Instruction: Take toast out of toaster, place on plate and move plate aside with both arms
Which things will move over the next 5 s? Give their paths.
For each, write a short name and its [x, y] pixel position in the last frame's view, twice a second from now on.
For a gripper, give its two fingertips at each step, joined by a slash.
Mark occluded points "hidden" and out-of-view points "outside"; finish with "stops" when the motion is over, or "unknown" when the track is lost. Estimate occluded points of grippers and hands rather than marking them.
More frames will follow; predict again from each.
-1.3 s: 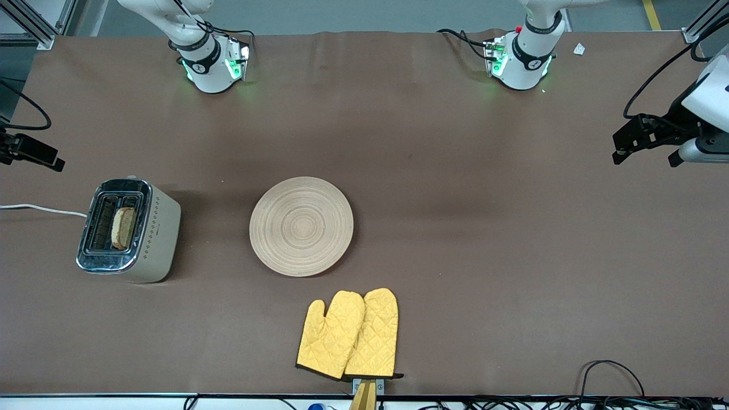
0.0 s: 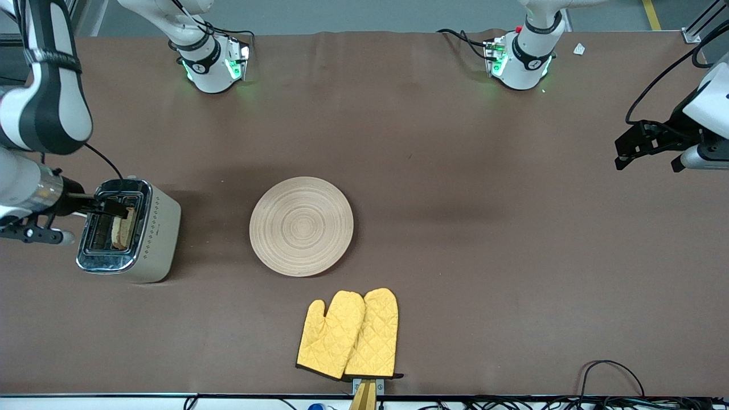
slice of toast: [123, 228] [123, 228] [118, 226] [144, 221] [230, 217] [307, 214] [305, 215] [296, 215] [280, 221] stops
robot's left gripper: [619, 166]/[672, 168] [624, 167]/[677, 169] [625, 167]/[677, 169] [625, 167]/[677, 169] [624, 168]/[677, 169] [624, 168]/[677, 169] [624, 168]/[676, 169] [583, 169]/[627, 173] [471, 213]/[503, 213] [388, 221]/[414, 220] [336, 219]/[361, 220]
robot's right gripper: [86, 209]/[123, 213] [109, 226]/[137, 229] [102, 228]/[105, 228] [110, 219]/[113, 219] [215, 213]/[217, 214] [315, 202]/[317, 202] [289, 213]/[291, 213] [277, 216]/[278, 216] [254, 224]/[255, 224] [248, 219]/[249, 219] [234, 223]/[250, 224]

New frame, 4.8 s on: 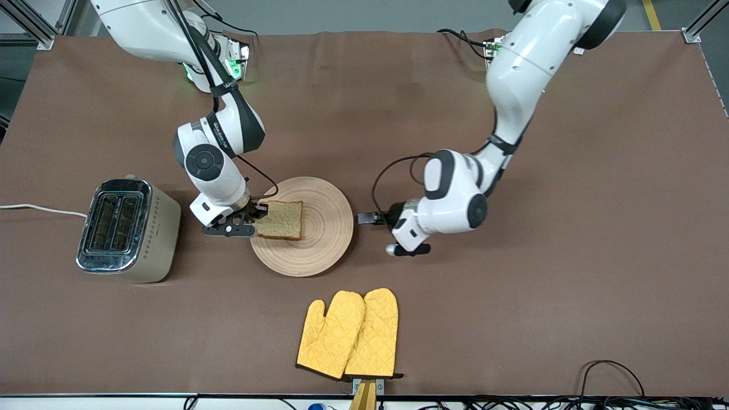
slice of toast: [279, 220] [280, 221] [287, 222] [337, 228] [441, 227] [477, 227] [497, 228] [506, 228] stops
round wooden plate: [302, 227] [302, 227] [307, 229] [358, 236] [465, 237] [501, 236] [519, 235] [527, 235] stops
robot's left gripper: [357, 220]/[381, 219] [335, 220]/[353, 222] [339, 228]/[343, 228] [395, 240]/[399, 241] [510, 246]/[511, 247] [567, 243]/[568, 245] [569, 237]/[569, 240] [590, 242]/[598, 254] [562, 234]/[596, 252] [574, 187]/[625, 192] [593, 169]/[643, 171]
robot's right gripper: [247, 219]/[251, 219] [189, 229]/[220, 232] [57, 229]/[101, 235] [1, 154]/[49, 161] [13, 156]/[60, 162] stops

